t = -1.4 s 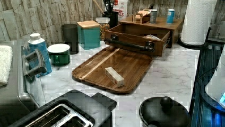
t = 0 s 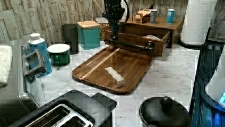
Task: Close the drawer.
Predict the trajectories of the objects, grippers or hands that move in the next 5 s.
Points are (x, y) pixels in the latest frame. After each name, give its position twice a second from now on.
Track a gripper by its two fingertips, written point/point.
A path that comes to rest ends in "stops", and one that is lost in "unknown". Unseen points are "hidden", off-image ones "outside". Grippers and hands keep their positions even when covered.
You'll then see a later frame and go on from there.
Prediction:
wooden drawer with black handle: (137, 40) (137, 40) (137, 40) (137, 40) (137, 40) (138, 39) (139, 38) (142, 36) (145, 34) stops
black robot gripper: (116, 39)/(115, 39) (116, 41)/(114, 41) (115, 46)/(114, 45) (116, 52)/(114, 52) (116, 59)/(115, 58) (123, 54)/(121, 54) (129, 50)/(128, 49) (133, 45)/(132, 44) (137, 41)/(136, 41) stops

